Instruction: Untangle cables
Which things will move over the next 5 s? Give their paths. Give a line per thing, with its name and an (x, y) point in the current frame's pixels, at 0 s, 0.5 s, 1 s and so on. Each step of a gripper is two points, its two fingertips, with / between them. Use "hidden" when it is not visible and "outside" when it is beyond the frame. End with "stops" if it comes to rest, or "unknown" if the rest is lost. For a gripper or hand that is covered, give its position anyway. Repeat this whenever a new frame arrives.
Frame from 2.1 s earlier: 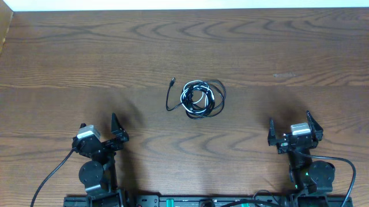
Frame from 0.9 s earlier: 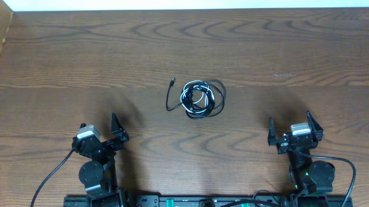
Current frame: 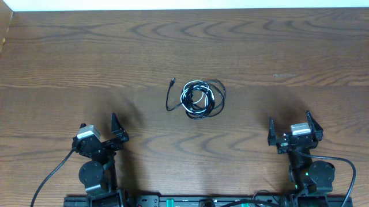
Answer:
robot's left gripper: (86, 125)/(114, 116) (86, 125)/(114, 116) (86, 125)/(114, 116) (86, 124)/(114, 116) (82, 119)/(113, 111) (81, 102)/(111, 94) (91, 84)/(122, 78) (134, 74)/(163, 75) (151, 74)/(178, 76) (164, 76)/(187, 75) (170, 82)/(191, 82)
robot's right gripper: (271, 118)/(305, 112) (271, 118)/(305, 112) (271, 118)/(305, 112) (272, 116)/(306, 111) (271, 115)/(305, 109) (271, 100)/(304, 92) (257, 81)/(286, 70) (247, 75)/(270, 64) (246, 70)/(269, 58) (247, 70)/(268, 59) (245, 70)/(266, 60)

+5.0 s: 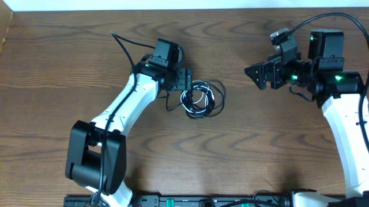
black cable: (200, 99) (200, 99) (200, 99) (201, 100) (201, 100) (203, 98) (196, 88) (195, 86) (197, 86) (200, 83) (203, 80)
white cable: (197, 96) (197, 96) (197, 96) (197, 96) (198, 97) (200, 95) (189, 82) (188, 80) (193, 81) (197, 78) (200, 74)
robot's left gripper: (170, 82)/(191, 82) (177, 89)/(196, 89) (184, 91)/(199, 92) (185, 92)/(198, 93) (188, 96)/(194, 96) (192, 94)/(193, 94) (191, 69)/(192, 69) (198, 72)/(199, 72) (195, 60)/(196, 59) stops
robot's right gripper: (245, 70)/(266, 60) (245, 70)/(265, 61) (245, 70)/(265, 61) (245, 70)/(266, 61) (245, 70)/(265, 61) (245, 70)/(265, 61) (245, 65)/(265, 59) (235, 68)/(254, 62) (223, 73)/(242, 67) (208, 80)/(223, 76) (199, 86)/(212, 84)

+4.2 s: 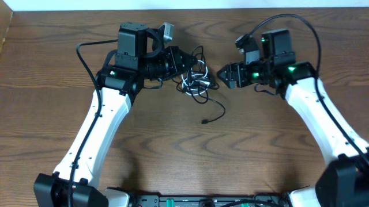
black cable: (198, 84) (201, 82) (204, 79) (207, 79) (214, 88) (215, 97) (208, 103) (205, 105) stops
white cable: (195, 80) (198, 76) (201, 73) (205, 71) (212, 76) (212, 85) (204, 96) stops
robot's left gripper: (196, 60)/(196, 60) (196, 61)/(197, 60) (195, 59)/(196, 59) (179, 42)/(180, 42) (130, 49)/(131, 49) (143, 59)/(143, 59) (154, 62)/(156, 61) (165, 66)/(171, 65) (171, 75)/(182, 72) (171, 79)/(182, 77) (172, 81)/(182, 79)
robot's right gripper: (217, 75)/(233, 71) (203, 85)/(216, 81) (197, 86)/(208, 86) (217, 85)/(217, 85) (230, 89)/(230, 89) (217, 84)/(217, 84) (210, 83)/(213, 82) (223, 79)/(239, 78) (241, 72)/(259, 74) stops

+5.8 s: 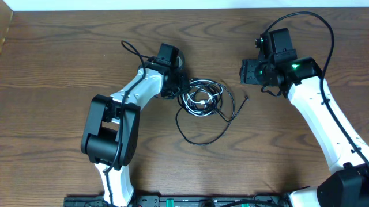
black cable: (205, 106) (200, 101) (198, 93) (198, 86) (189, 84) (185, 88) (186, 98) (197, 109) (208, 108) (205, 110) (205, 111)
white cable: (202, 98) (192, 92) (187, 84) (188, 77) (181, 74) (181, 74) (189, 83) (199, 85) (193, 69) (184, 74) (184, 83)
robot's left gripper: (184, 91)/(189, 90) (188, 81)/(189, 81) (186, 62)/(187, 62) (186, 49)/(187, 49) (182, 37)/(183, 37) (182, 37)/(183, 37) (182, 38)/(183, 38) (177, 25)/(178, 25) outside (134, 25)/(135, 25) (136, 32)/(137, 32)
robot's right gripper: (241, 72)/(260, 74) (235, 66)/(253, 67) (222, 67)/(240, 67) (219, 67)/(236, 67) (217, 65)/(235, 65) (197, 63)/(213, 61) (191, 79)/(196, 79) (221, 88)/(221, 88) (232, 86)/(234, 86) (224, 80)/(234, 79) (225, 101)/(237, 93)

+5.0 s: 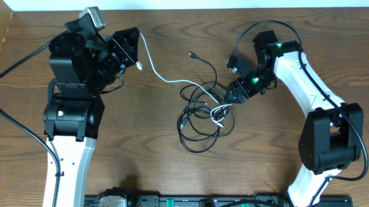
black cable: (205, 111) (204, 111) (211, 99) (223, 79) (222, 79) (214, 90) (216, 93) (217, 96) stops
white cable: (184, 83) (184, 87) (189, 80) (197, 67) (198, 75) (197, 94) (198, 96) (199, 99) stops
robot's left gripper: (136, 32)/(137, 32) (139, 41)/(139, 41) (139, 42)/(139, 41) (139, 42)/(139, 42) (137, 54)/(138, 54) (138, 78)/(151, 73) (137, 75)/(153, 70) (138, 74)/(154, 70) (149, 72)/(165, 69) (149, 71)/(165, 67) (149, 69)/(165, 66)
robot's right gripper: (225, 101)/(237, 93) (225, 108)/(229, 101) (224, 108)/(224, 108) (233, 55)/(233, 55) (233, 59)/(233, 59) (223, 67)/(223, 67) (188, 87)/(207, 80) (209, 79)/(228, 75) (246, 76)/(261, 73) (250, 99)/(261, 93) (241, 110)/(247, 103)

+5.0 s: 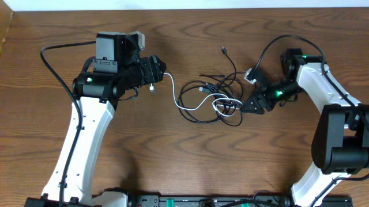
black cable: (218, 98) (217, 98) (213, 98) (215, 89) (208, 78) (207, 79) (212, 89) (216, 96) stops
white cable: (200, 100) (201, 100) (203, 98) (211, 81) (220, 61) (231, 57) (258, 64) (271, 78) (278, 86) (284, 92) (284, 92)
robot's right gripper: (241, 110)/(247, 103) (236, 106)/(242, 97) (235, 101)/(235, 101) (240, 40)/(240, 40) (244, 3)/(244, 3) outside outside (333, 9)/(333, 9) (359, 44)/(366, 47) (348, 47)/outside (326, 22)/(357, 24)

